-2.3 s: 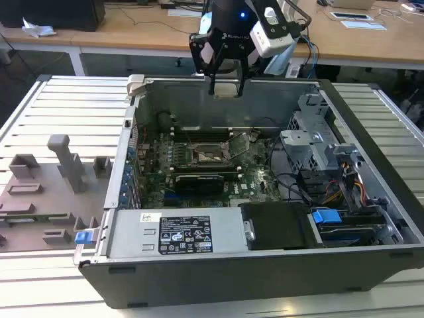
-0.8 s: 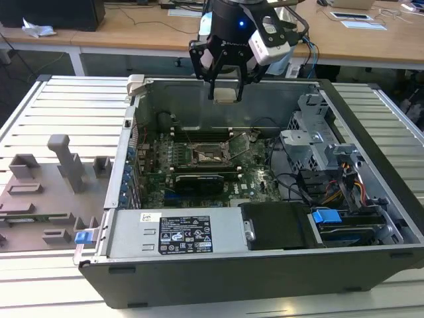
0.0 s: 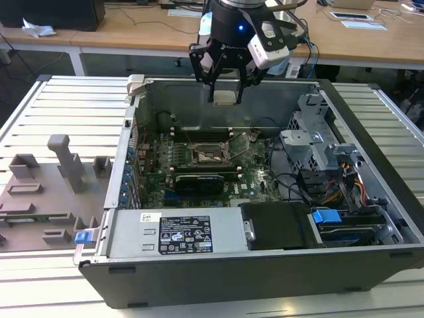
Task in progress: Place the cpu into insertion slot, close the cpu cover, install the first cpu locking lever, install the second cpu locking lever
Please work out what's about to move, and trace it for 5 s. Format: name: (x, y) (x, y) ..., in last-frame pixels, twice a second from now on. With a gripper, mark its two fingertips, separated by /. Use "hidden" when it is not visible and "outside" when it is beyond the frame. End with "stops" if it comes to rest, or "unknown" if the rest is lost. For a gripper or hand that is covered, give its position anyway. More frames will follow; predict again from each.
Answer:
silver square CPU: (225, 98) (224, 100) (224, 103) (224, 105) (224, 107) (223, 110) (223, 112) (222, 114) (222, 117) (221, 120) (221, 123)
gripper: (235, 102)/(212, 101) (235, 104)/(212, 103) (235, 106)/(212, 105) (234, 108)/(212, 107) (234, 111)/(212, 110) (234, 113)/(211, 112) (233, 116)/(211, 115) (233, 117)/(211, 116) (233, 120)/(211, 119) (232, 122)/(211, 122) (232, 125)/(210, 124)

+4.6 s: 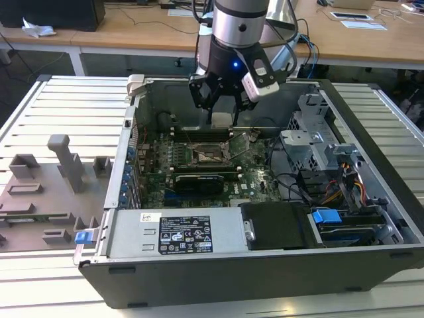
silver square CPU: (221, 121) (221, 123) (218, 127) (216, 130) (216, 132) stops
gripper: (232, 123)/(211, 122) (231, 126)/(210, 125) (228, 129)/(207, 128) (226, 132)/(206, 132) (226, 134)/(205, 134) (226, 135)/(205, 134) (226, 135)/(206, 134) (227, 136)/(206, 134) stops

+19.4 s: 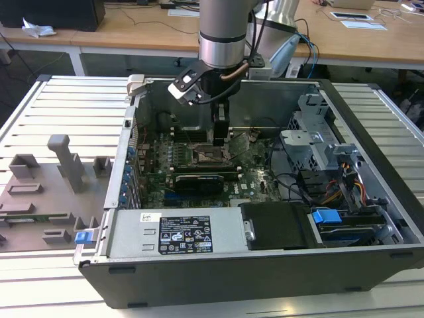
silver square CPU: (218, 137) (218, 140) (217, 142) (217, 144) (214, 147) (211, 149) (209, 152) stops
gripper: (218, 145)/(217, 132) (218, 147)/(217, 133) (218, 148)/(217, 135) (217, 152)/(216, 139) (214, 155)/(213, 141) (211, 158)/(210, 145) (209, 161)/(208, 147) (209, 162)/(208, 148) (209, 162)/(208, 149) (209, 162)/(208, 147) (210, 157)/(209, 141)

